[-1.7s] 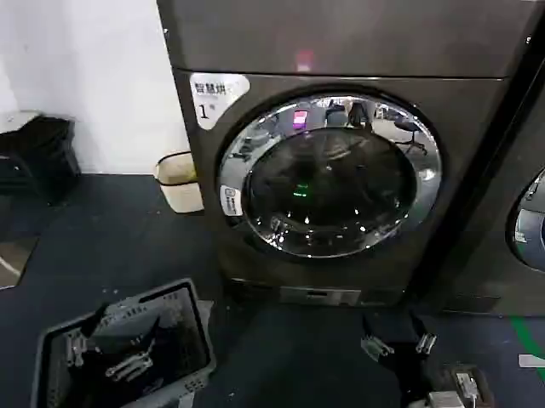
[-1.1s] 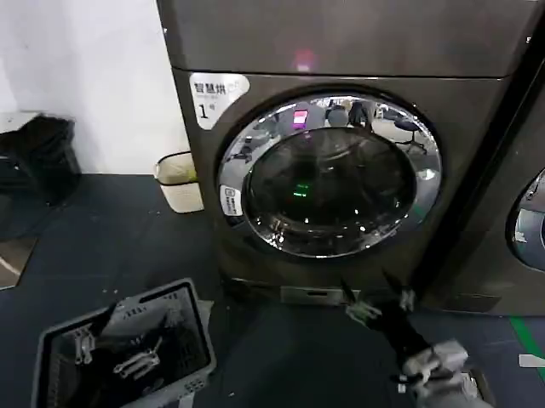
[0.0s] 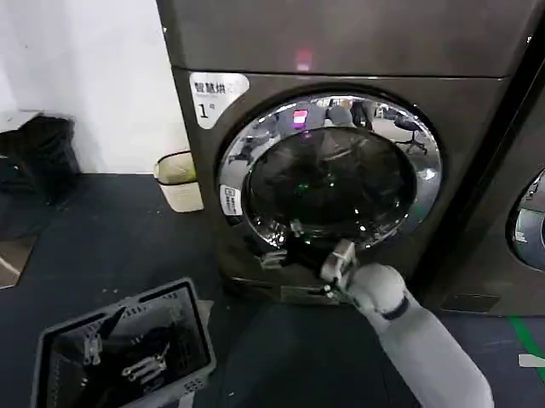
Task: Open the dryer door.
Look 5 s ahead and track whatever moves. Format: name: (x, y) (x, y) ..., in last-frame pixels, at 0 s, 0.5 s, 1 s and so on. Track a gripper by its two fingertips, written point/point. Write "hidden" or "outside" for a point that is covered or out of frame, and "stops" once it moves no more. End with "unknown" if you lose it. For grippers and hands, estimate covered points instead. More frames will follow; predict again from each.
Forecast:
round chrome-rimmed glass dryer door: (330, 176) (329, 179) (329, 182) (329, 189) (333, 207) (343, 226) (349, 236) (354, 243) (375, 259) (403, 274) (445, 278)
left gripper: (125, 306)/(173, 324) (129, 303)/(176, 320) (134, 299)/(179, 316) (133, 291)/(177, 306) (134, 258)/(171, 273) (152, 238)/(185, 255) (196, 239)/(223, 262) (244, 244)/(266, 275) (282, 259)/(303, 297) (322, 275)/(342, 319) (380, 284)/(403, 334)
right gripper: (244, 239)/(275, 215) (233, 249)/(262, 218) (223, 259)/(248, 221) (218, 277)/(240, 229) (238, 325)/(251, 261) (268, 372)/(271, 293) (307, 373)/(305, 297) (348, 363)/(343, 294) (439, 352)/(428, 286) (521, 343)/(507, 278) outside

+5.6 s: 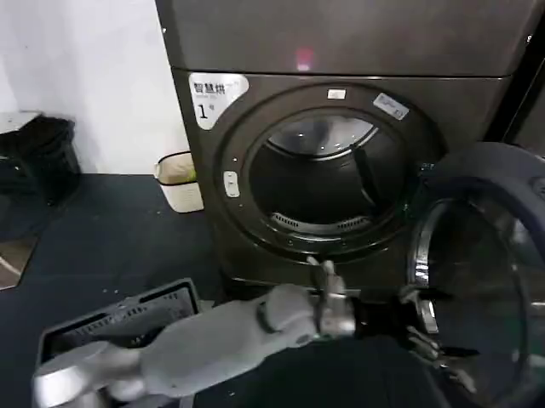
round chrome-rimmed glass dryer door: (497, 283) (520, 268) (525, 257) (530, 249) stops
left gripper: (454, 296)/(479, 353) (489, 291)/(515, 346) (475, 272)/(499, 320) (470, 257)/(496, 301) (494, 254)/(528, 302) (515, 256)/(543, 309) (473, 249)/(501, 299) (408, 243)/(433, 290) (335, 243)/(353, 288) (254, 263)/(269, 307) (179, 297)/(190, 344)

